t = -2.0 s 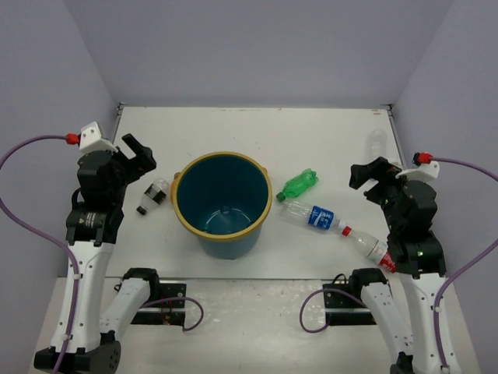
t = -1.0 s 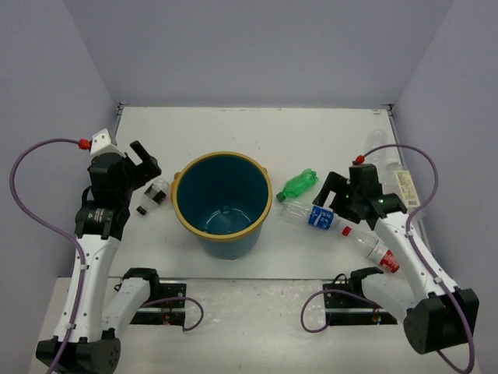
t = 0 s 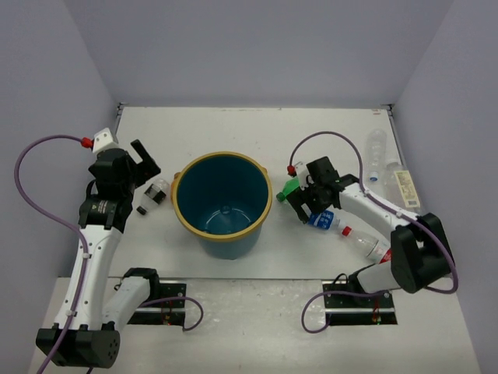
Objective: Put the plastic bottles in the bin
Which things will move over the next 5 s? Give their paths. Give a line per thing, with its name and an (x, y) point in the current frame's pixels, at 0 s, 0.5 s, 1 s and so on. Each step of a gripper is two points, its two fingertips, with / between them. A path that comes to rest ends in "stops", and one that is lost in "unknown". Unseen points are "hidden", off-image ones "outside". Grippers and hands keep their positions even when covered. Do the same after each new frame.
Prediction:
clear bottle with blue label: (311, 215) (310, 215) (315, 200) (314, 162) (227, 181) (217, 216) (223, 214) (218, 216) stops
small bottle with black label: (153, 196) (153, 196) (153, 196) (153, 196) (153, 196) (153, 196) (153, 196) (153, 196) (152, 196) (150, 196) (143, 193)
robot's left gripper: (125, 175)/(152, 160) (121, 176)/(148, 160) (122, 178)/(148, 161) (127, 184)/(152, 167) (131, 190)/(155, 172) (133, 192)/(157, 175) (132, 198)/(155, 180) (138, 208)/(152, 184) (148, 215)/(157, 190) (152, 217)/(160, 193) (137, 201)/(149, 176)
robot's right gripper: (300, 218)/(320, 203) (302, 223)/(309, 216) (303, 204)/(314, 195) (294, 166)/(303, 150) (209, 193)/(214, 173) (208, 186)/(220, 156) (287, 132)/(316, 123) (325, 168)/(353, 174) (337, 172)/(363, 185) stops

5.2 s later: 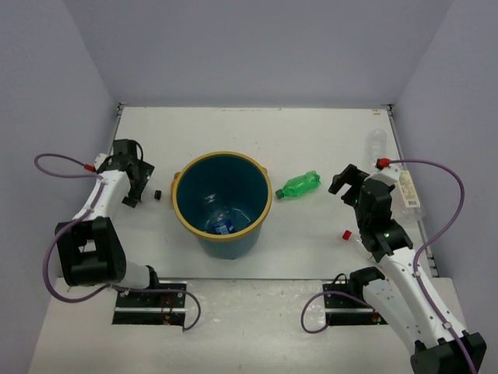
small bottle with black label: (141, 192) (141, 192) (138, 188) (163, 135) (209, 174) (238, 212) (241, 218) stops
orange juice bottle: (178, 189) (178, 189) (178, 189) (178, 189) (178, 189) (178, 189) (178, 189) (178, 189) (177, 190) (170, 174) (182, 155)
robot's left gripper: (135, 201)/(147, 177) (136, 205)/(148, 184) (137, 194)/(142, 185) (167, 125)/(176, 123) (217, 159)/(231, 163) (210, 156)/(233, 161) (168, 127)/(198, 119) (146, 158)/(171, 143) (162, 194)/(184, 182) (170, 201)/(184, 193) (145, 123)/(162, 118)
robot's right gripper: (336, 176)/(361, 187) (337, 177)/(363, 188) (338, 176)/(364, 187) (329, 181)/(355, 189) (327, 185)/(352, 191) (325, 187)/(350, 194) (328, 188)/(354, 196) stops

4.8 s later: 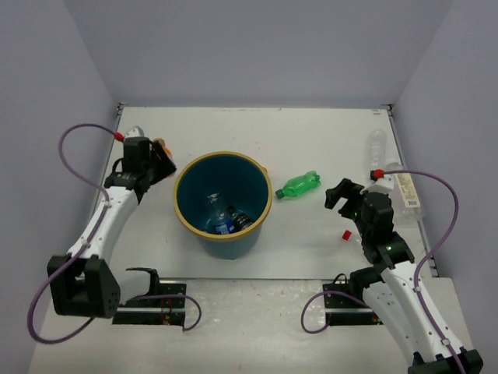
orange juice bottle: (163, 157) (202, 152) (225, 166) (237, 196) (224, 210) stops
green plastic bottle: (299, 185) (299, 185) (299, 185) (299, 185) (299, 185) (301, 186) (304, 188) (293, 151) (235, 184) (230, 217) (232, 228)
robot's left gripper: (158, 174)/(173, 165) (176, 120)/(192, 126) (221, 173)/(232, 183) (212, 160)/(231, 176) (169, 113)/(199, 115) (150, 170)/(176, 161) (148, 176)/(174, 166) (149, 179)/(175, 168) (149, 180)/(174, 168) (147, 182)/(172, 170) (146, 183)/(171, 171)
robot's right gripper: (328, 190)/(353, 198) (328, 191)/(353, 198) (319, 191)/(343, 198) (311, 187)/(335, 195) (304, 180)/(326, 191) (295, 178)/(317, 190) (298, 183)/(309, 190) (289, 142)/(304, 144) (218, 186)/(231, 169) (210, 184)/(231, 160) (279, 120)/(309, 120)

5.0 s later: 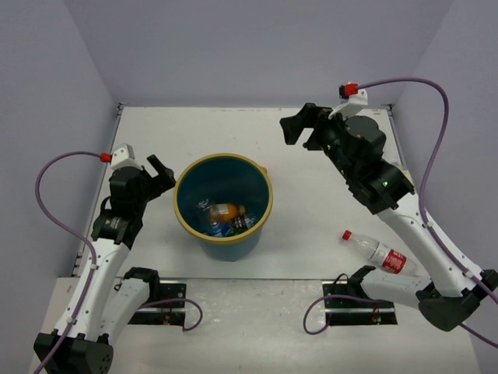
orange juice bottle: (258, 174) (258, 174) (258, 174) hidden (258, 154) (263, 158) (263, 160) (263, 162) (259, 163) (286, 119) (239, 192)
robot's left gripper: (146, 183)/(171, 171) (145, 183)/(170, 171) (143, 184)/(169, 172) (144, 184)/(170, 172) (145, 184)/(171, 173) (146, 184)/(171, 173) (147, 185)/(173, 174) (149, 186)/(174, 175) (148, 186)/(174, 175) (141, 174)/(168, 163) (136, 175)/(163, 163)
robot's right gripper: (282, 119)/(311, 121) (263, 148)/(287, 156) (251, 169)/(273, 181) (242, 171)/(261, 184) (254, 179)/(258, 181) (271, 135)/(288, 145) (256, 150)/(275, 138) (250, 168)/(267, 158) (256, 168)/(268, 163) (276, 123)/(293, 114) (223, 189)/(238, 166)

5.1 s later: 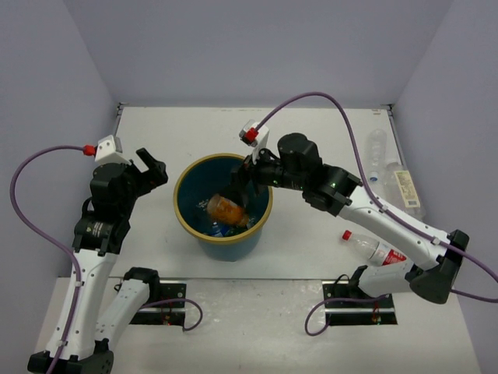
orange juice bottle: (227, 211) (239, 217) (241, 218) (241, 218) (241, 218) (241, 218) (241, 218) (240, 217) (239, 213) stops
clear unlabelled bottle: (376, 154) hidden (376, 154) (376, 154) (375, 153) (362, 141) (298, 121) (233, 168) (223, 200) stops
robot's left gripper: (135, 175)/(163, 163) (135, 178)/(163, 167) (135, 180)/(162, 168) (133, 180)/(160, 167) (133, 177)/(160, 164) (133, 177)/(160, 164) (127, 184)/(155, 170) (124, 182)/(154, 171) (127, 184)/(157, 174) stops
robot's right gripper: (220, 190)/(238, 168) (293, 140)/(322, 138) (364, 128)/(388, 142) (370, 136)/(393, 147) (366, 154)/(384, 160) (362, 138)/(373, 142) (290, 123)/(303, 115) (216, 176)/(227, 162) (239, 158)/(264, 141) (316, 179)/(338, 193) (331, 208)/(345, 232)

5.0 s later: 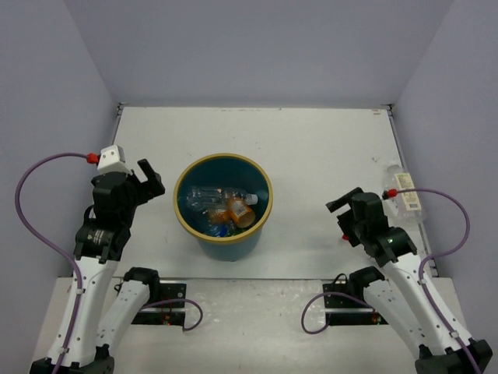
clear bottle with red label: (380, 252) hidden hidden (382, 252) (390, 241) (375, 189) (305, 136) (228, 178) (221, 210) (228, 224) (228, 224)
large clear bottle with cream label: (403, 193) (403, 193) (403, 193) (403, 193) (402, 188) (397, 167) (391, 154) stops
robot's right gripper: (329, 204)/(343, 227) (335, 218)/(345, 245) (346, 220)/(348, 248) (353, 233)/(351, 254) (357, 241)/(356, 251) (367, 196)/(369, 205) (339, 156)/(345, 158) (262, 171)/(266, 165) (242, 186)/(260, 169) (279, 145)/(307, 144) (360, 127)/(384, 142)

